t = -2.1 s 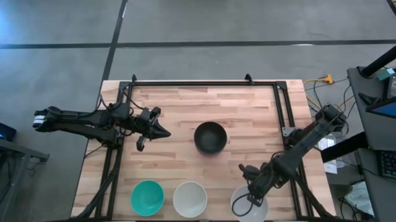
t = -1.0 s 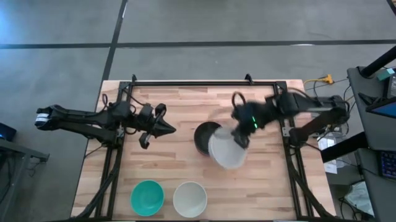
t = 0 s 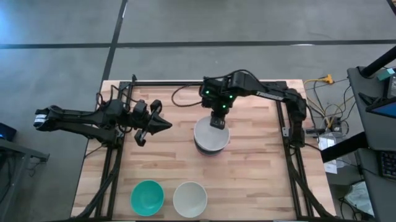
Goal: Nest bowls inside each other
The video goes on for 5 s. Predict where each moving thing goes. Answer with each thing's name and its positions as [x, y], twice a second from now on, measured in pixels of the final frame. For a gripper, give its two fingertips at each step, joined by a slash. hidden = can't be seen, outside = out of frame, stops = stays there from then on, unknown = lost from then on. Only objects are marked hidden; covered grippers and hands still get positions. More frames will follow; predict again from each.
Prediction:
robot's left gripper: [171, 125]/[171, 125] [171, 125]/[171, 125] [172, 124]/[172, 124] [172, 124]/[172, 124] [172, 124]/[172, 124] [172, 124]/[172, 124] [172, 124]/[172, 124] [173, 125]/[173, 125] [192, 130]/[192, 130] [200, 132]/[200, 132] [193, 126]/[193, 126]
robot's right gripper: [213, 121]/[213, 121] [214, 122]/[214, 122] [213, 125]/[213, 125] [213, 125]/[213, 125] [212, 122]/[212, 122] [213, 122]/[213, 122] [212, 122]/[213, 121] [211, 119]/[212, 116] [212, 119]/[213, 117] [214, 118]/[214, 117] [223, 112]/[225, 110]

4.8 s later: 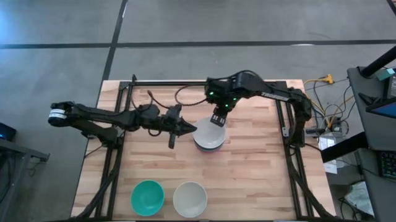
robot's left gripper: [197, 128]/[197, 128] [185, 121]/[185, 121] [176, 138]/[176, 138] [172, 154]/[172, 154] [166, 167]/[166, 167] [158, 182]/[158, 182] [154, 185]/[154, 185] stops
robot's right gripper: [216, 116]/[217, 113] [230, 119]/[231, 117] [208, 149]/[207, 147] [193, 185]/[191, 182] [203, 202]/[202, 198] [204, 213]/[202, 211] [205, 215]/[203, 212] [202, 212]/[200, 209] [202, 213]/[201, 211] [205, 210]/[203, 208] [203, 207]/[202, 207]

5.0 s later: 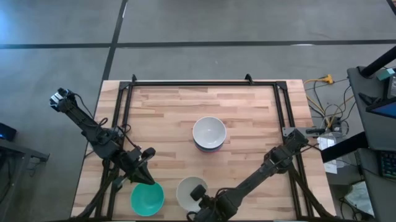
off-white bowl: [192, 194] [187, 189] [175, 162] [168, 133] [165, 123] [204, 107] [243, 90] [231, 114] [217, 127] [211, 128] [209, 129]
robot's left gripper: [153, 184]/[153, 184] [154, 185]/[154, 185] [154, 176]/[154, 176] [152, 171]/[152, 171] [151, 173]/[151, 173] [149, 176]/[149, 176] [159, 155]/[159, 155] [161, 148]/[161, 148] [161, 148]/[161, 148] [161, 149]/[161, 149] [161, 152]/[161, 152]
robot's right gripper: [203, 207]/[202, 207] [197, 208]/[197, 208] [181, 183]/[181, 183] [171, 154]/[171, 154] [166, 142]/[166, 142] [226, 108]/[226, 108] [256, 104]/[256, 104] [236, 133]/[236, 133] [219, 145]/[219, 145] [214, 139]/[214, 139] [216, 144]/[216, 144]

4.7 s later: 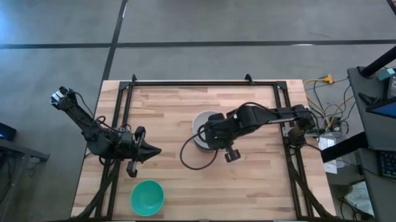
robot's left gripper: [161, 151]/[161, 151] [161, 152]/[161, 152] [161, 153]/[161, 153] [161, 153]/[161, 153] [161, 153]/[161, 153] [161, 153]/[161, 153] [161, 154]/[161, 154] [154, 165]/[154, 165] [146, 172]/[146, 172] [143, 180]/[142, 184] [143, 179]/[143, 187]
robot's right gripper: [216, 143]/[216, 143] [213, 145]/[213, 145] [213, 146]/[213, 146] [213, 147]/[213, 147] [213, 148]/[213, 146] [212, 148]/[211, 146] [211, 147]/[211, 146] [207, 146]/[207, 145] [211, 153]/[211, 152] [211, 154]/[211, 154] [213, 161]/[213, 161]

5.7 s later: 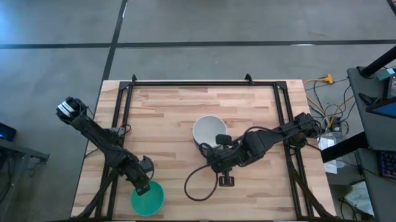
teal bowl: [147, 198] [145, 196] [166, 166] [188, 152] [209, 137] [214, 127] [210, 129] stops
robot's left gripper: [143, 182]/[145, 187] [143, 186]/[143, 186] [163, 158]/[163, 158] [186, 133]/[186, 133] [210, 135]/[210, 135] [207, 118]/[207, 118] [202, 117]/[202, 117] [201, 119]/[202, 121] [198, 107]/[200, 112] [208, 125]/[208, 126] [207, 123]/[207, 123]
robot's right gripper: [214, 165]/[214, 164] [215, 165]/[215, 164] [219, 149]/[219, 148] [233, 141]/[233, 140] [243, 136]/[243, 135] [248, 134]/[248, 133] [248, 135]/[248, 135] [246, 136]/[246, 136] [231, 140]/[231, 139] [214, 132]/[214, 132] [210, 124]/[210, 123]

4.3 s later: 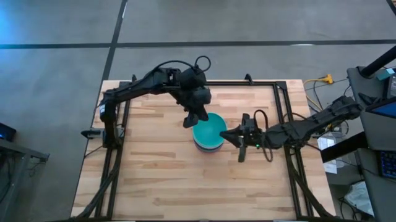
robot's left gripper: [207, 118]/[207, 119] [209, 125]/[209, 125] [203, 124]/[203, 124] [203, 121]/[203, 121] [196, 129]/[196, 129] [197, 132]/[197, 132] [188, 121]/[188, 121] [187, 124]/[187, 124] [187, 123]/[187, 123] [179, 112]/[179, 112] [137, 89]/[137, 89]
robot's right gripper: [220, 133]/[220, 133] [210, 128]/[210, 127] [213, 122]/[213, 122] [213, 122]/[214, 122] [215, 137]/[215, 137] [216, 132]/[216, 132] [212, 127]/[212, 127] [219, 126]/[219, 126] [219, 126]/[219, 126] [218, 115]/[218, 115] [286, 68]/[286, 68]

